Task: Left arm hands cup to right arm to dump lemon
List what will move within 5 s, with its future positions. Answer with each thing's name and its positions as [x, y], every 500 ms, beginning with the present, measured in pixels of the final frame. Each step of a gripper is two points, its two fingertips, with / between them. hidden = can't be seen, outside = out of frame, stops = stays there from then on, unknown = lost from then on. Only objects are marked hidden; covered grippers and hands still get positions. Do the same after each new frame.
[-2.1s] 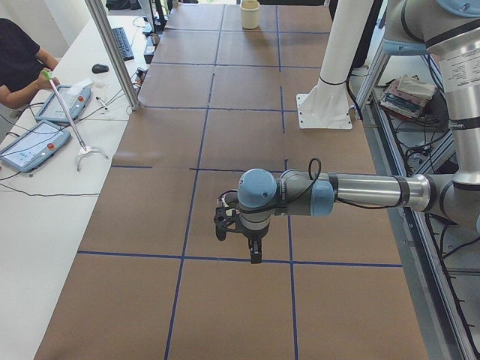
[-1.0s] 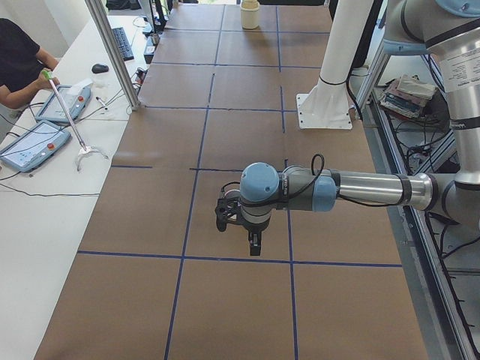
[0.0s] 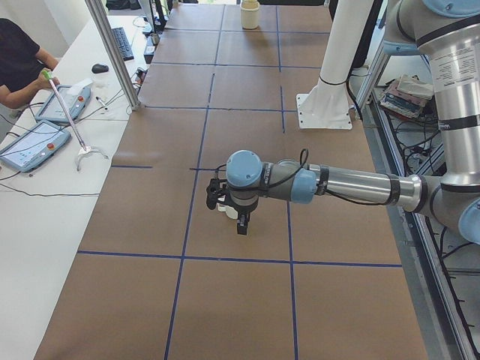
white mug: [234, 204] [234, 204] [234, 204] [234, 204] [230, 186] [223, 156] [217, 126] [214, 104] [216, 92] [219, 82] [226, 79]
robot's left gripper: [239, 224]/[242, 199] [223, 211]/[225, 189] [226, 214]/[228, 194] [232, 222]/[234, 202] [234, 214]/[234, 207] [221, 169]/[221, 168] [219, 123]/[219, 122] [214, 102]/[214, 101] [213, 94]/[213, 93] [223, 84]/[223, 83] [229, 78]/[229, 78]
robot's right gripper: outside [261, 3]/outside [260, 5]/[259, 1] [260, 6]/[259, 3] [256, 12]/[255, 9] [250, 27]/[249, 22] [249, 48]/[249, 43] [251, 64]/[252, 60] [252, 65]/[254, 63] [253, 65]/[252, 60] [255, 69]/[251, 61]

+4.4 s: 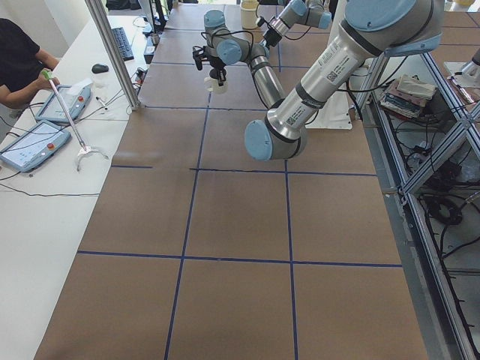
white mug: [217, 83] [225, 79] [232, 76] [239, 73] [244, 71] [248, 69] [252, 67] [254, 65] [254, 65] [254, 50] [254, 32]
robot's left gripper: [221, 86]/[221, 85] [227, 79]/[227, 78] [237, 77]/[236, 76] [243, 76]/[243, 75] [246, 74]/[246, 74] [253, 72]/[253, 71] [255, 71]/[255, 70] [255, 69]/[254, 65] [250, 67]/[247, 51] [240, 69]/[236, 53] [241, 73]/[236, 57]
robot's right gripper: [253, 64]/[252, 60] [255, 68]/[251, 60] [254, 72]/[250, 61] [253, 74]/[249, 62] [254, 75]/[250, 63] [255, 75]/[251, 64] [256, 76]/[252, 65] [258, 76]/[253, 65] [258, 76]/[254, 65] [256, 62]/[253, 53] [251, 41]/[251, 37]

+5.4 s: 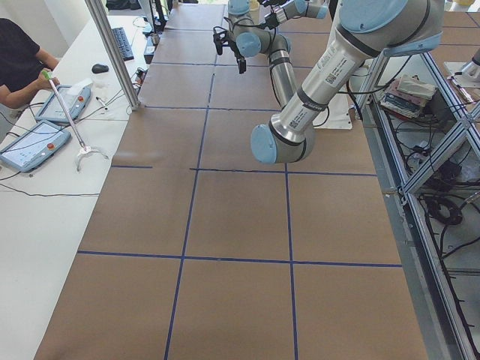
white mug: [253, 16] hidden hidden hidden hidden hidden hidden hidden hidden hidden [237, 39]
robot's right gripper: [247, 36]/[249, 36] [244, 25]/[246, 28] [249, 8]/[249, 13] outside/[251, 6] outside/[251, 2] outside/[251, 1] outside/[252, 1] outside/[249, 7] [241, 5]/[244, 18] [234, 21]/[235, 29] [229, 40]/[230, 42]

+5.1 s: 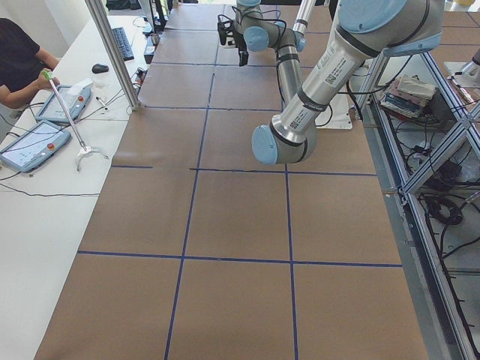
white mug: [237, 39] [237, 51] [238, 59] [240, 65] [241, 69] [243, 68] [244, 67] [244, 66] [244, 65] [234, 64] [225, 78]
robot's left gripper: [241, 66]/[238, 49] [239, 69]/[236, 53] [237, 63]/[234, 47] [244, 65]/[242, 50] [247, 69]/[244, 55] [247, 72]/[245, 60] [246, 74]/[245, 65] [246, 72]/[246, 70] [245, 70]/[245, 69] [234, 59]/[234, 59] [223, 77]/[223, 76]
robot's right gripper: [228, 45]/[229, 45] [233, 61]/[234, 57] [240, 72]/[238, 64] [241, 80]/[239, 69] [242, 80]/[240, 69] [245, 79]/[244, 68] [246, 79]/[245, 69] [246, 79]/[245, 68] [247, 82]/[245, 68] [248, 83]/[245, 70] [237, 76]/[235, 64]

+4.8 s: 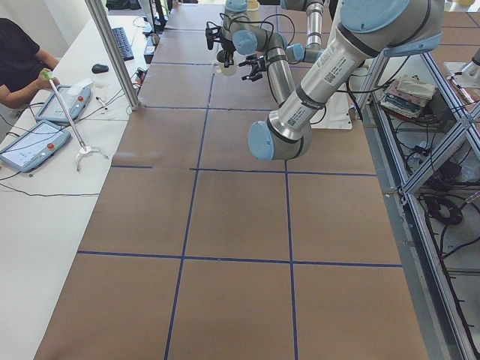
white mug: [226, 64] [224, 105] [222, 147] [221, 184] [221, 198] [221, 205] stops
robot's left gripper: [227, 67]/[226, 66] [212, 103]/[212, 102] [211, 159]/[211, 158] [216, 189]/[216, 188] [215, 204]/[215, 203] [217, 211]/[218, 205] [218, 206]/[221, 185] [208, 200]/[215, 178] [214, 202]/[223, 179] [220, 209]/[229, 185] [228, 228]/[234, 202]
robot's right gripper: [243, 79]/[240, 67] [229, 63]/[225, 53] [220, 34]/[218, 27] [223, 8]/[221, 2] [238, 6]/outside [248, 4]/outside [254, 3]/outside outside outside stops

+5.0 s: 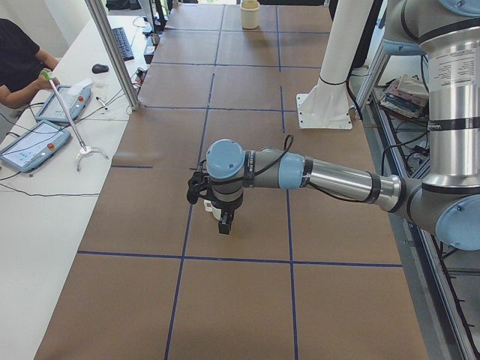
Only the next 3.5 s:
robot's left gripper: [228, 228]/[234, 202] [234, 232]/[237, 205] [240, 241]/[243, 214] [244, 244]/[247, 217] [243, 242]/[246, 214] [240, 239]/[244, 212] [239, 239]/[243, 212] [237, 235]/[241, 208]

